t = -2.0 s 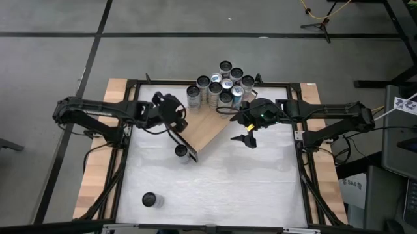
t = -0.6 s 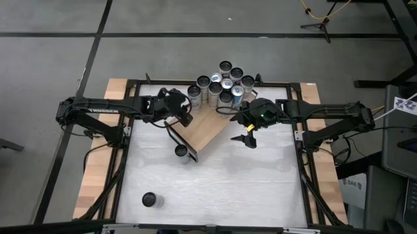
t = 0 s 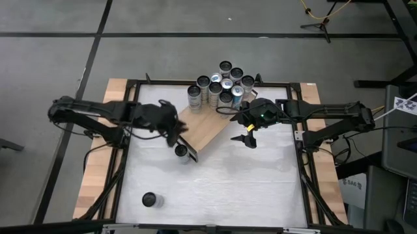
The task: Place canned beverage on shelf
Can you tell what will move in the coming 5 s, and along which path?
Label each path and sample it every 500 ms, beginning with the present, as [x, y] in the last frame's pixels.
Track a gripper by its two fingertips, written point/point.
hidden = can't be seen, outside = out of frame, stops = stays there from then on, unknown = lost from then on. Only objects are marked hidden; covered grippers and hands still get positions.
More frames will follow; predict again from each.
robot's left gripper: [187, 124]/[189, 128] [181, 152]/[181, 157] [179, 150]/[180, 162] [173, 160]/[174, 173] [151, 183]/[158, 195] [143, 192]/[153, 203] [145, 192]/[155, 203] stops

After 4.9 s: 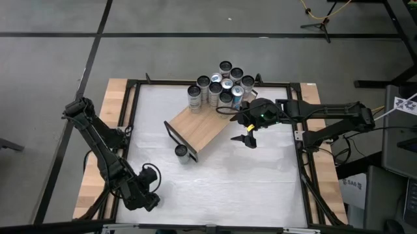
silver beverage can with black lid: [153, 200] [153, 200] [153, 200] [153, 200] [153, 200] [153, 200] hidden hidden hidden [161, 195] [169, 182]
robot's left gripper: [147, 194]/[157, 205] [146, 193]/[157, 203] [148, 189]/[159, 198] [147, 190]/[158, 198] [143, 192]/[156, 199] [143, 194]/[156, 200] [142, 196]/[155, 203] [143, 198]/[154, 203] [144, 198]/[155, 202] [150, 193]/[160, 198] [158, 184]/[168, 189]

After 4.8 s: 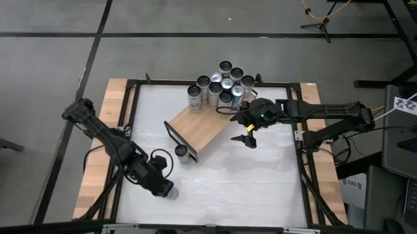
silver beverage can with black lid: [167, 191] [173, 169] [179, 148] [182, 128] [178, 117] [177, 118] [180, 120] [182, 120] [182, 119] [184, 118] [185, 118]
robot's left gripper: [156, 189]/[166, 194] [160, 172]/[170, 175] [167, 148]/[178, 147] [173, 127]/[184, 122] [168, 119]/[179, 114] [169, 121]/[181, 116] [174, 120]/[186, 116] [174, 120]/[188, 116] [175, 119]/[188, 116] stops

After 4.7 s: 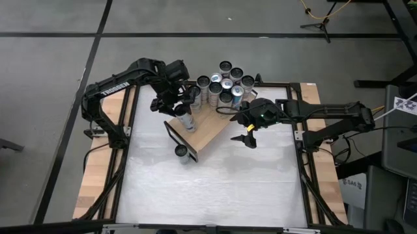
robot's left gripper: [177, 117]/[190, 114] [177, 118]/[190, 115] [177, 116]/[190, 114] [178, 115]/[191, 113] [178, 114]/[192, 112] [178, 113]/[193, 112] [178, 116]/[192, 114] [172, 118]/[188, 114] [165, 113]/[182, 105] [165, 113]/[180, 102] [160, 113]/[175, 102]

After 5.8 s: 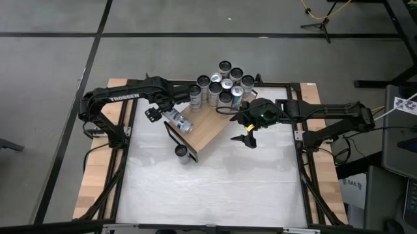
silver beverage can with black lid: [177, 118] [177, 118] [177, 118] [177, 118] [178, 118] [178, 118] [179, 118] [179, 117] [181, 116] [185, 115] [187, 114]
robot's left gripper: [162, 114]/[176, 104] [162, 114]/[176, 104] [162, 115]/[176, 104] [162, 115]/[176, 104] [163, 114]/[176, 104] [164, 113]/[175, 105] [165, 112]/[174, 106] [164, 110]/[174, 103] [166, 107]/[176, 101] [167, 105]/[177, 99] [169, 105]/[179, 100]

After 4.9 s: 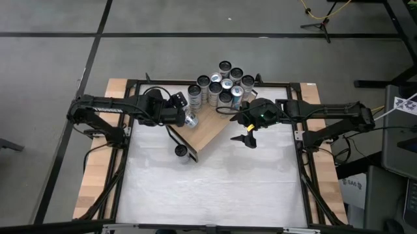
silver beverage can with black lid: [187, 114] [188, 113] [189, 112] [189, 112] [190, 113] [191, 116] [192, 118] [193, 121] [193, 124] stops
robot's left gripper: [168, 105]/[178, 99] [170, 104]/[181, 100] [174, 103]/[185, 101] [176, 103]/[187, 104] [179, 103]/[190, 106] [184, 104]/[194, 110] [188, 109]/[197, 118] [189, 111]/[198, 120] [187, 111]/[198, 123] [186, 111]/[199, 125] [184, 109]/[195, 126]

